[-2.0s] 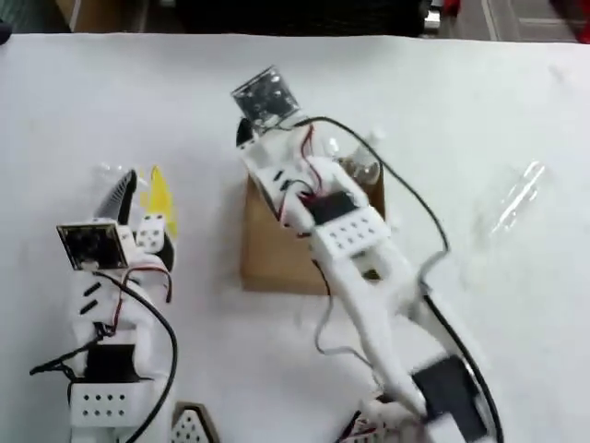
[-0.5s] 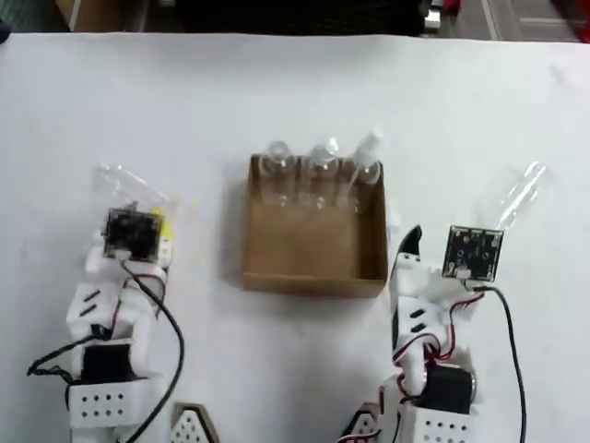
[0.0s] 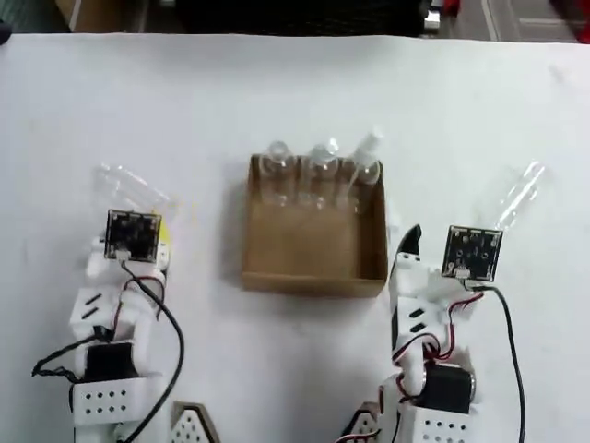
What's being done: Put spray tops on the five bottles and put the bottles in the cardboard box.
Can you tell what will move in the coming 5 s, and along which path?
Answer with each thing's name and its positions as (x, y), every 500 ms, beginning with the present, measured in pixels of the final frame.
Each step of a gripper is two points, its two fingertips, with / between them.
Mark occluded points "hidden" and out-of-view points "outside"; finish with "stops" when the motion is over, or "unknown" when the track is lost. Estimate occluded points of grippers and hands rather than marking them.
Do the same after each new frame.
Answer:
left gripper: (138, 211)/(158, 214) (76, 210)/(94, 209) (80, 209)/(100, 207) (143, 230)/(161, 237) (155, 235)/(197, 249) (152, 241)/(203, 260) (145, 240)/(196, 257) (138, 241)/(187, 257) (141, 240)/(190, 256) (148, 239)/(188, 253) (160, 241)/(184, 252)
right gripper: (419, 224)/(464, 229) (425, 223)/(469, 229) (424, 222)/(467, 229) (409, 223)/(448, 225) (410, 222)/(448, 222) (411, 217)/(449, 218) stops

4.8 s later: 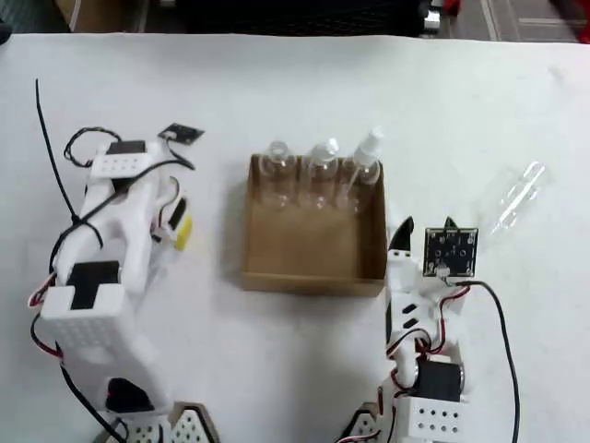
white spray top: (159, 265) (173, 263) (170, 254) (197, 235) (202, 176) (208, 110) (234, 55) (257, 55) (261, 58) (262, 63) (266, 89)
left gripper: (153, 239)/(179, 249) (171, 245)/(193, 256) (167, 237)/(184, 247) (194, 218)/(210, 228) (196, 159)/(220, 169) (200, 94)/(227, 102) (225, 39)/(251, 45) (248, 38)/(273, 43) (253, 41)/(277, 47) (253, 47)/(277, 51) (257, 73)/(279, 78)

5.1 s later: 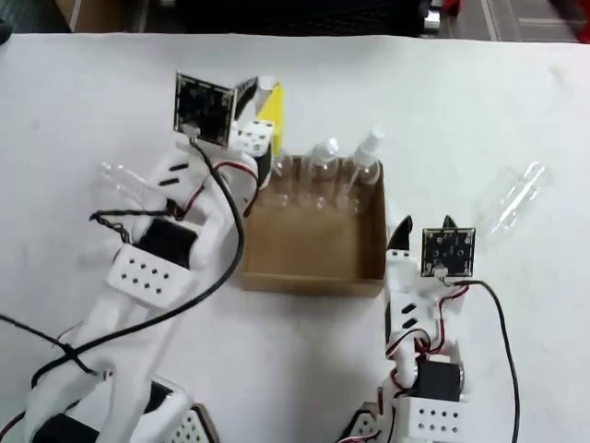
white spray top: (266, 93) hidden (277, 153) stops
left gripper: (257, 78)/(279, 82) (261, 85)/(297, 93) (214, 72)/(251, 78) (117, 125)/(158, 123) (124, 190)/(168, 188) (98, 191)/(142, 186) (69, 176)/(113, 167) (78, 173)/(121, 163) (99, 179)/(142, 172) (111, 181)/(157, 171) (115, 179)/(157, 168)

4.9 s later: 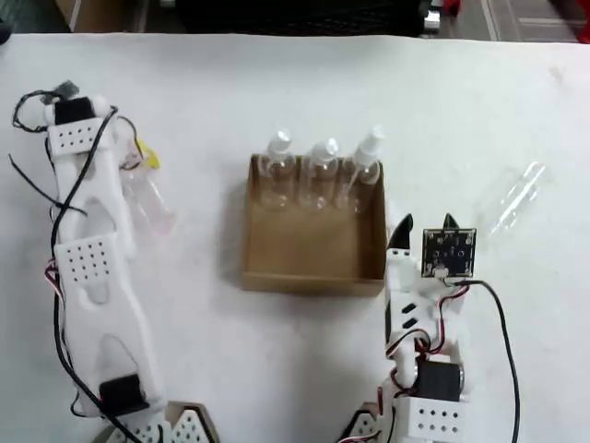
clear plastic bottle: (144, 197) (142, 186) (157, 123) (154, 128) (167, 172) (230, 185) (293, 199) (331, 211) (332, 222) (333, 226) (327, 222)
left gripper: (114, 179)/(158, 168) (116, 178)/(152, 170) (128, 81)/(172, 73) (128, 93)/(185, 92) (138, 143)/(203, 151) (208, 155)/(266, 170) (279, 168)/(330, 189) (323, 181)/(368, 206) (327, 196)/(367, 220) (328, 200)/(367, 229) (323, 195)/(358, 227)
right gripper: (410, 213)/(448, 213) (410, 213)/(448, 213) (410, 213)/(448, 213) (410, 213)/(448, 213) (412, 213)/(450, 213) (420, 212)/(458, 213) (428, 211)/(466, 213) stops

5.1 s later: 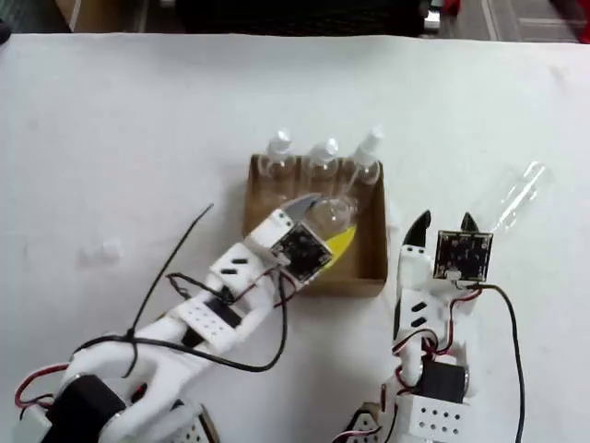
clear plastic bottle: (325, 221) (293, 217) (285, 213) (281, 217) (281, 224) (274, 238) (263, 240) (261, 239) (263, 244) stops
left gripper: (322, 194)/(356, 226) (288, 192)/(327, 218) (280, 190)/(318, 209) (274, 193)/(313, 214) (273, 199)/(317, 222) (269, 208)/(316, 233) (258, 203)/(307, 230) (254, 198)/(305, 226) (249, 200)/(301, 224) (107, 166)/(181, 172) (39, 199)/(107, 182)

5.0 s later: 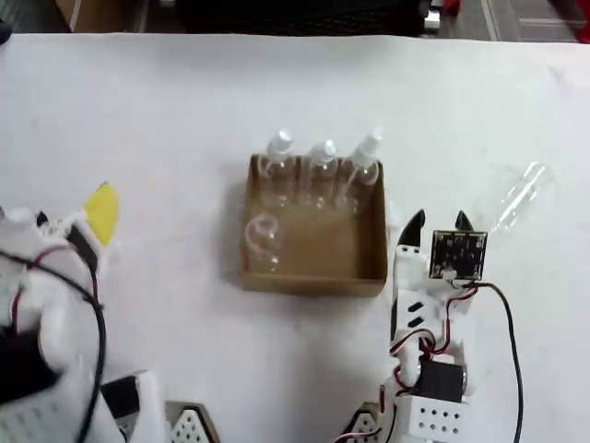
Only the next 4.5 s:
white spray top: (112, 250) (112, 250) (112, 250) (112, 250) (112, 250) (112, 250) (108, 248) (107, 247) (100, 253) (101, 250)
left gripper: (39, 199)/(107, 182) (70, 239)/(127, 217) (66, 249)/(121, 223) (79, 264)/(131, 239) (91, 280)/(141, 254) (89, 285)/(127, 254) (90, 275)/(119, 239) (92, 269)/(116, 233) (90, 271)/(108, 244) (94, 264)/(113, 246)

